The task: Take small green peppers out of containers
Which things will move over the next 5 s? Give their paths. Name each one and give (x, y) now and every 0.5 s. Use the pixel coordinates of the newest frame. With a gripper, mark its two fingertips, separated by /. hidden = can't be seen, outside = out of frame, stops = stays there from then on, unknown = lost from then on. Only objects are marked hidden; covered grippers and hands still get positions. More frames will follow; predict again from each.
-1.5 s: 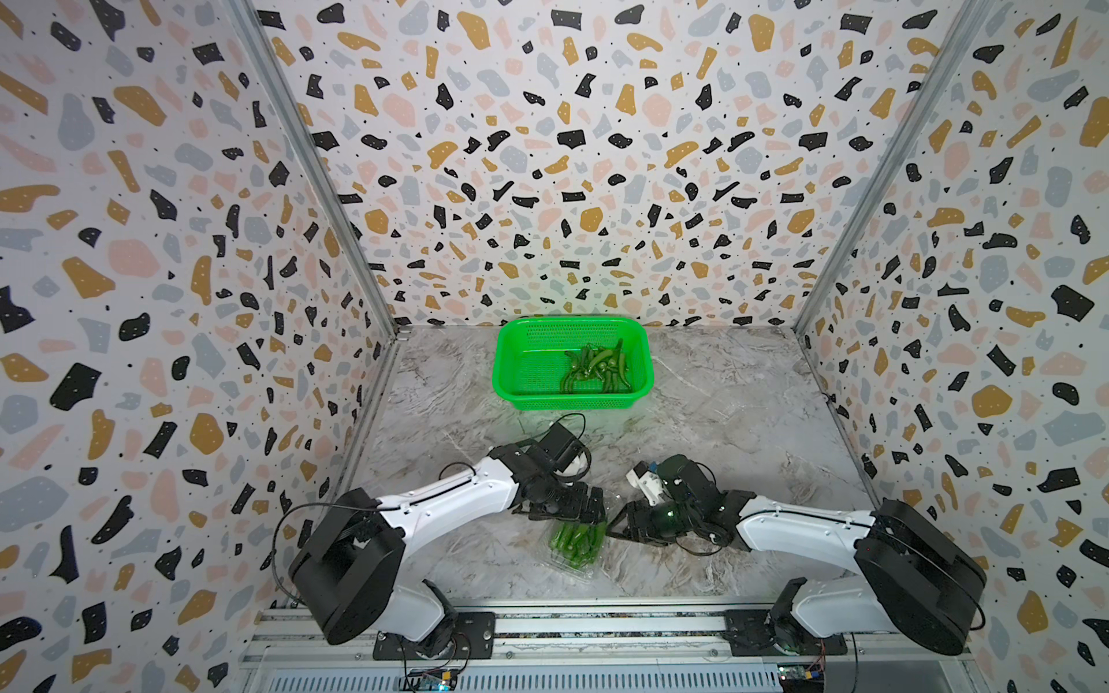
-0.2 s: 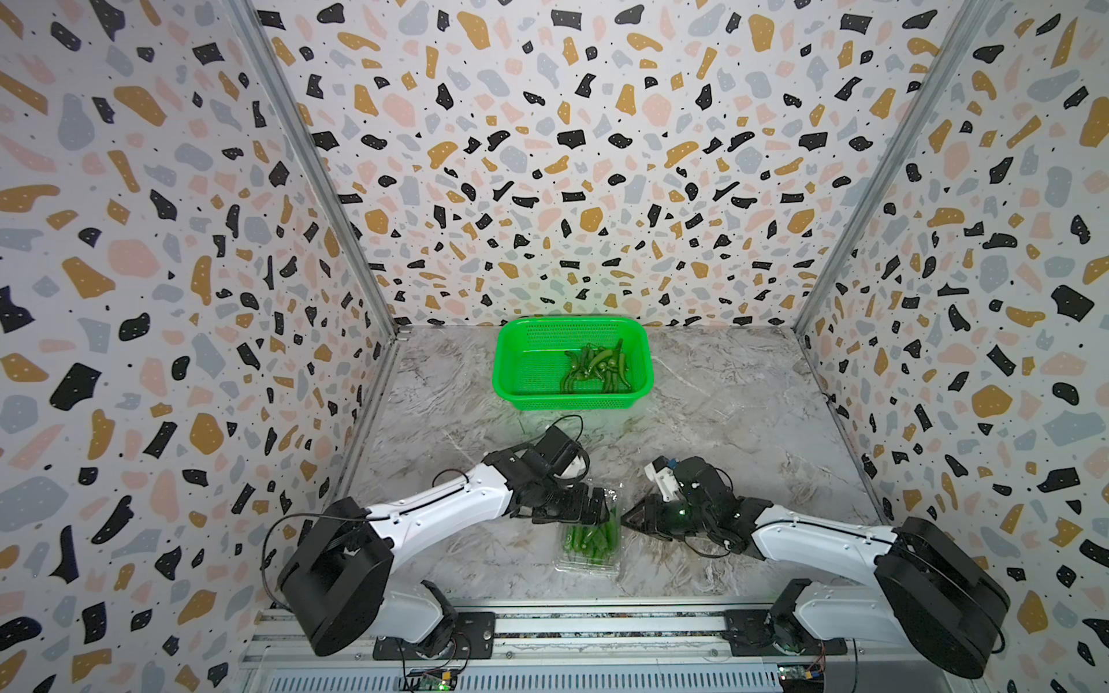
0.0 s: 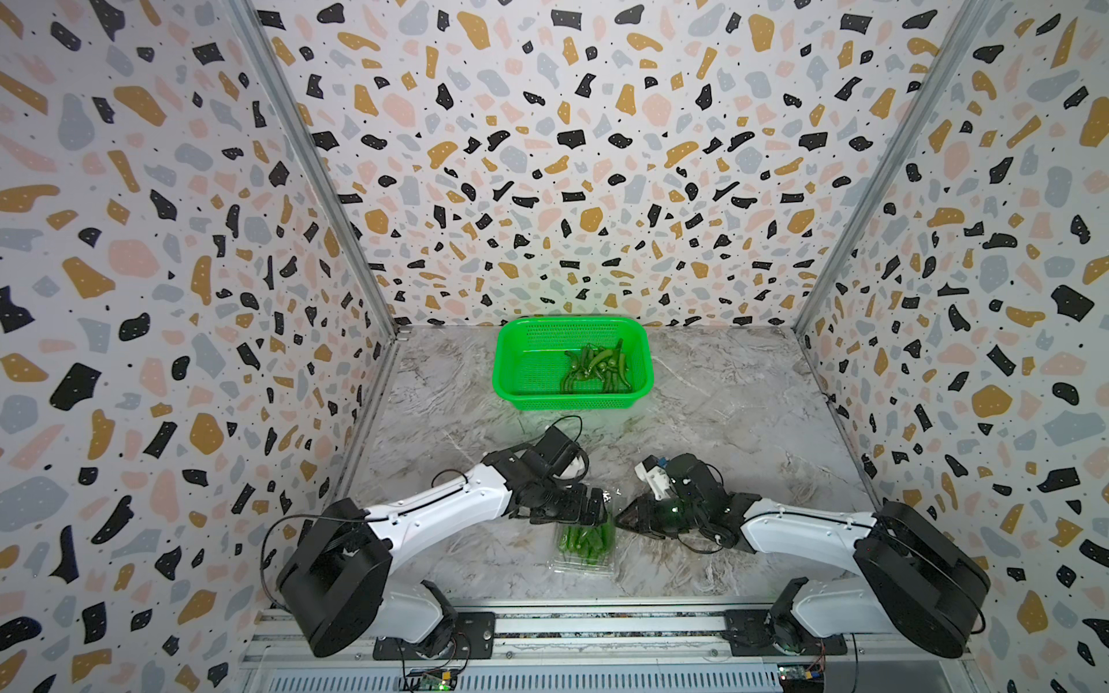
clear plastic clamshell container: (586, 532) (588, 532) (590, 532) (600, 526) (600, 529) (602, 530) (608, 530) stops
small green pepper: (589, 537) (592, 534) (595, 531) (604, 520) (602, 532) (605, 536) (611, 533) (626, 529) (634, 518) (638, 514) (636, 509)
small green pepper: (572, 539) (574, 537) (577, 536) (586, 522) (586, 533) (588, 538) (596, 535) (609, 532) (615, 516) stops
small green pepper: (582, 544) (585, 542) (588, 541) (597, 529) (596, 538) (599, 543) (606, 541) (620, 540) (628, 527) stops
small green pepper: (601, 541) (604, 539) (608, 537) (614, 525) (612, 537) (614, 543) (621, 540) (638, 537) (648, 527) stops
left gripper: (601, 521)/(601, 492) (592, 517)/(595, 485) (582, 512)/(589, 478) (609, 550)/(620, 518) (623, 552)/(635, 521) (631, 548)/(644, 520) (621, 538)/(636, 512) (588, 520)/(602, 498) (554, 512)/(564, 482) (539, 511)/(548, 478) (536, 515)/(545, 480)
right gripper: (617, 525)/(617, 516) (618, 524)/(619, 516) (618, 523)/(620, 516) (628, 520)/(629, 513) (634, 523)/(636, 514) (641, 528)/(643, 519) (645, 531)/(647, 524) (653, 535)/(654, 528) (652, 499)/(651, 490) (637, 504)/(635, 493) (629, 516)/(627, 503)

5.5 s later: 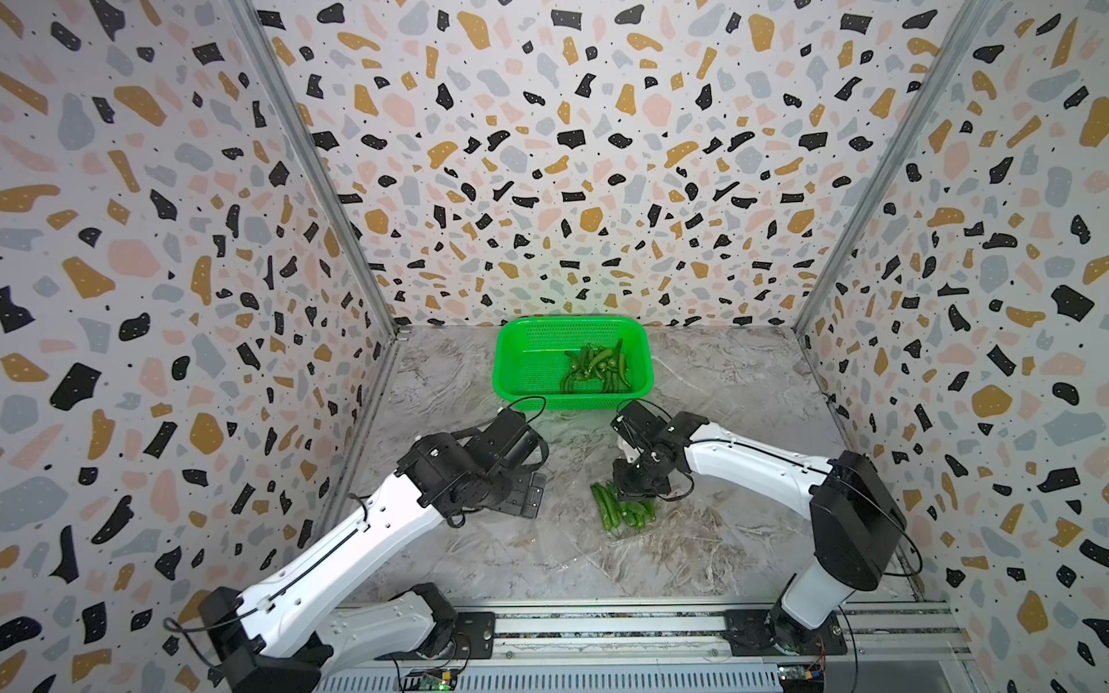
small green pepper: (631, 494) (607, 432) (583, 371) (571, 371) (569, 380) stops
left gripper: (534, 516)/(542, 482) (534, 508)/(542, 471) (534, 499)/(542, 460) (527, 501)/(535, 460) (531, 502)/(537, 462) (539, 502)/(543, 462) (538, 510)/(541, 470) stops
right gripper: (622, 501)/(619, 489) (603, 443)/(600, 431) (585, 385)/(581, 373) (569, 382)/(564, 369) (589, 441)/(582, 429) (616, 507)/(607, 494) (623, 521)/(612, 509) (623, 515)/(610, 503) (624, 499)/(612, 487) (617, 523)/(605, 511) (610, 525)/(600, 513)

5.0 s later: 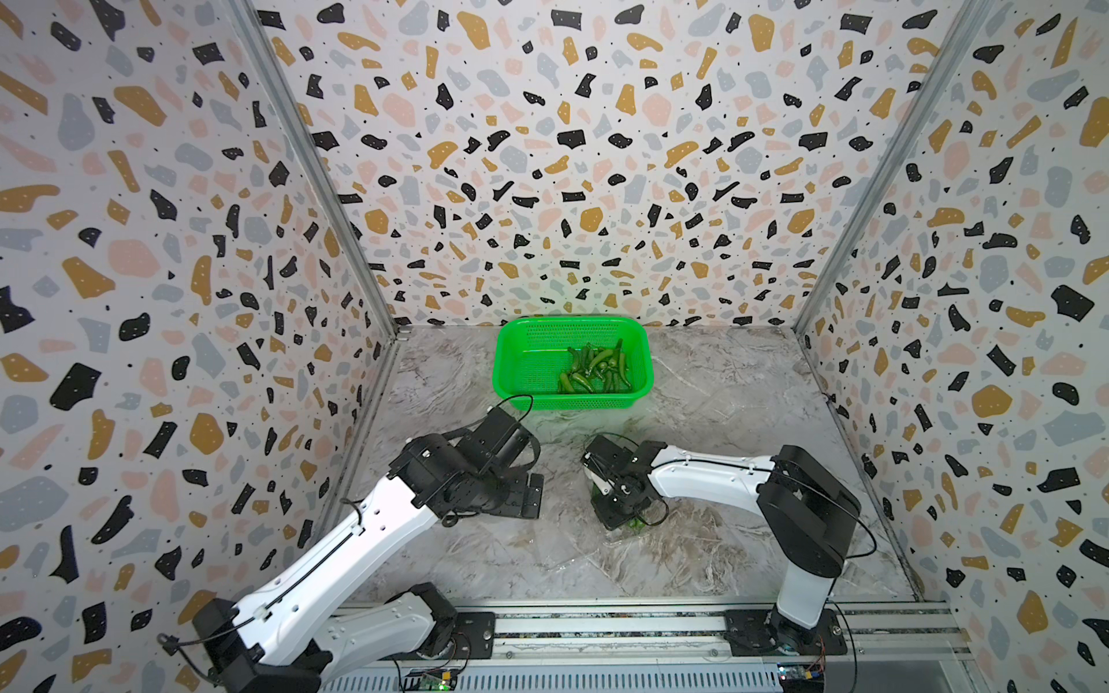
small green pepper: (603, 504) (603, 468) (594, 359) (569, 375) (549, 388) stops
small green pepper: (617, 506) (619, 504) (615, 502) (615, 502) (615, 502) (615, 502) (615, 502) (613, 498) (612, 479) (610, 490) (608, 500)
right gripper: (610, 525)/(600, 513) (619, 502)/(608, 490) (610, 395)/(603, 383) (586, 390)/(579, 377) (580, 395)/(571, 380) (636, 448)/(622, 431) (649, 532)/(635, 515) (638, 537)/(625, 521) (641, 517)/(628, 501) (635, 517)/(623, 500) (631, 523)/(619, 507)

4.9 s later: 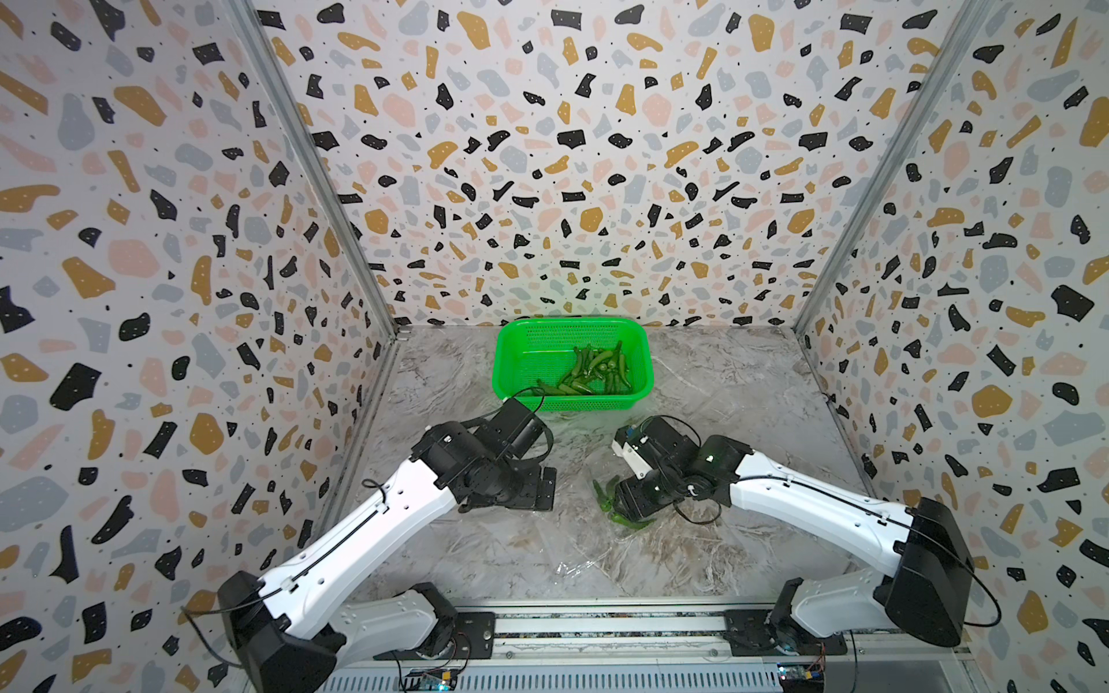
small green pepper: (608, 501) (610, 497) (619, 486) (622, 471) (629, 497) (615, 501) (613, 502) (613, 502) (612, 501) (614, 495) (615, 489)
right gripper: (631, 518)/(619, 502) (632, 534)/(620, 519) (636, 521)/(624, 507) (638, 508)/(626, 495) (639, 528)/(632, 520) (650, 504)/(638, 492) (633, 486)/(626, 477) (626, 500)/(618, 490) (624, 509)/(617, 499) (630, 505)/(622, 495) (639, 501)/(631, 489)

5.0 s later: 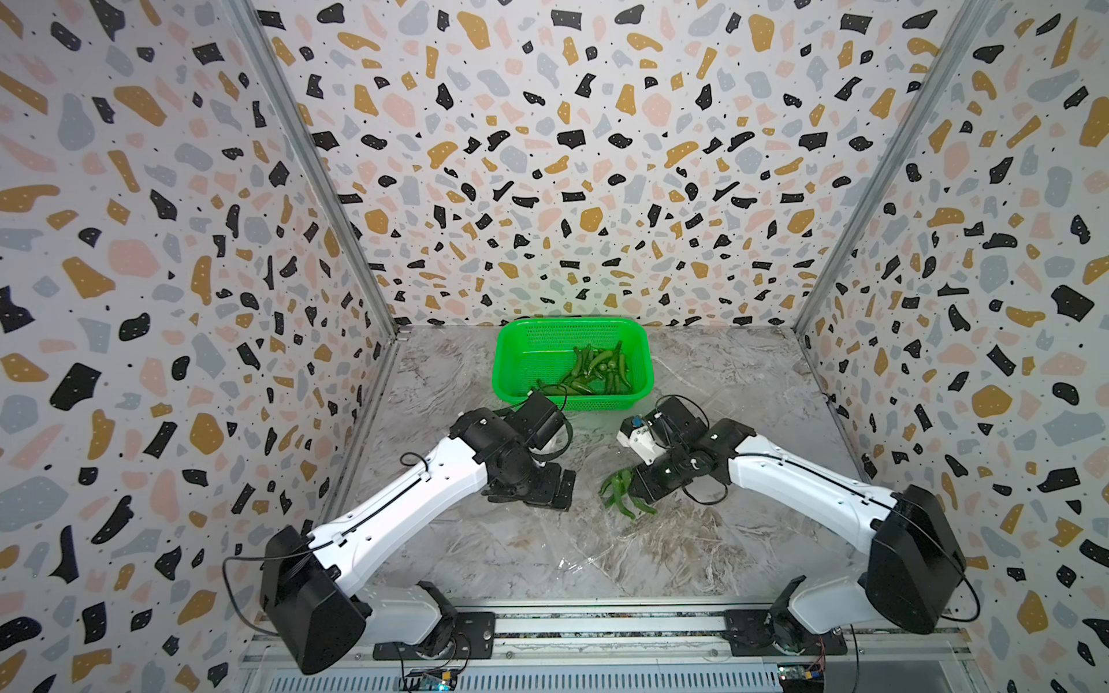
small green pepper: (615, 489) (613, 435) (584, 352) (546, 360) stops
small green pepper: (627, 494) (620, 483) (620, 483) (620, 483) (620, 483) (621, 483) (627, 477) (621, 452) (591, 405) (563, 368) (542, 369)
left gripper: (568, 508)/(574, 473) (565, 502)/(572, 466) (548, 504)/(554, 464) (537, 510)/(544, 470) (547, 504)/(554, 464) (545, 510)/(552, 470) (541, 516)/(548, 476) (538, 517)/(545, 477) (536, 516)/(543, 475) (532, 513)/(539, 471) (522, 502)/(529, 459)
right gripper: (639, 501)/(631, 489) (629, 444)/(619, 430) (594, 366)/(587, 352) (581, 380)/(573, 364) (619, 437)/(605, 426) (634, 499)/(627, 487) (629, 487)/(622, 476) (618, 461)/(613, 450) (590, 414)/(584, 401) (573, 373)/(565, 359) (594, 357)/(586, 343)

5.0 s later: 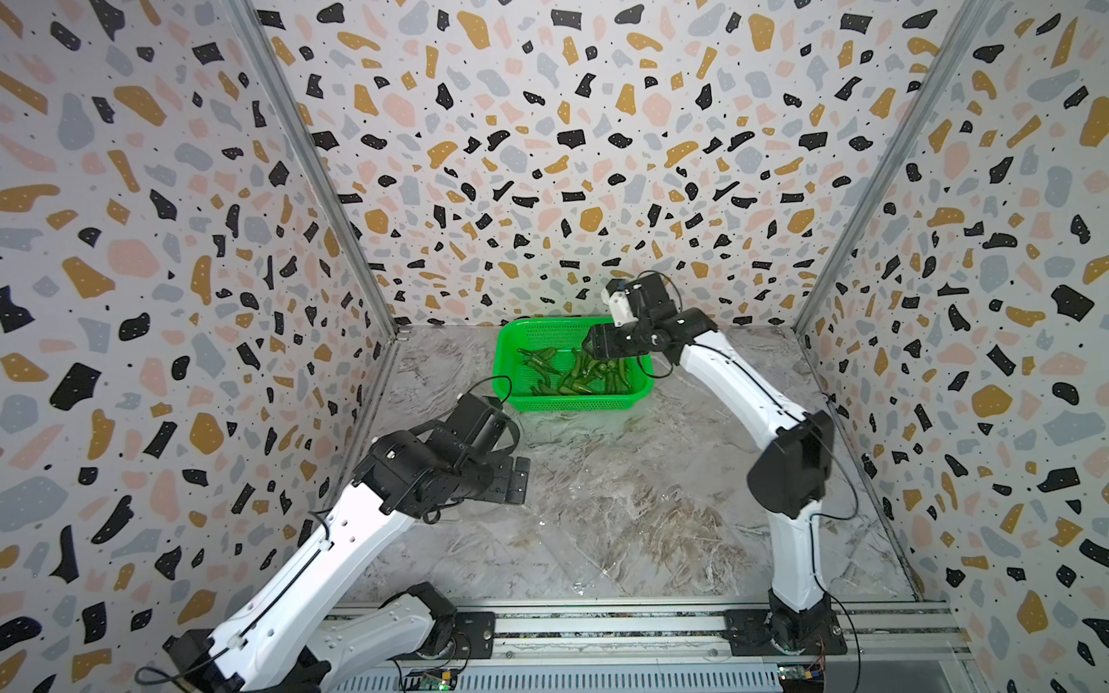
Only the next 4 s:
left gripper: (522, 502)/(529, 459) (498, 460)/(486, 442) (475, 439)/(447, 436) (477, 436)/(446, 431) stops
right gripper: (594, 357)/(586, 343) (686, 416)/(683, 395) (736, 465)/(736, 438) (723, 466)/(723, 437) (717, 463)/(717, 433) (717, 461)/(717, 431) (717, 461)/(717, 431) (714, 442)/(714, 409) (721, 459)/(721, 430)

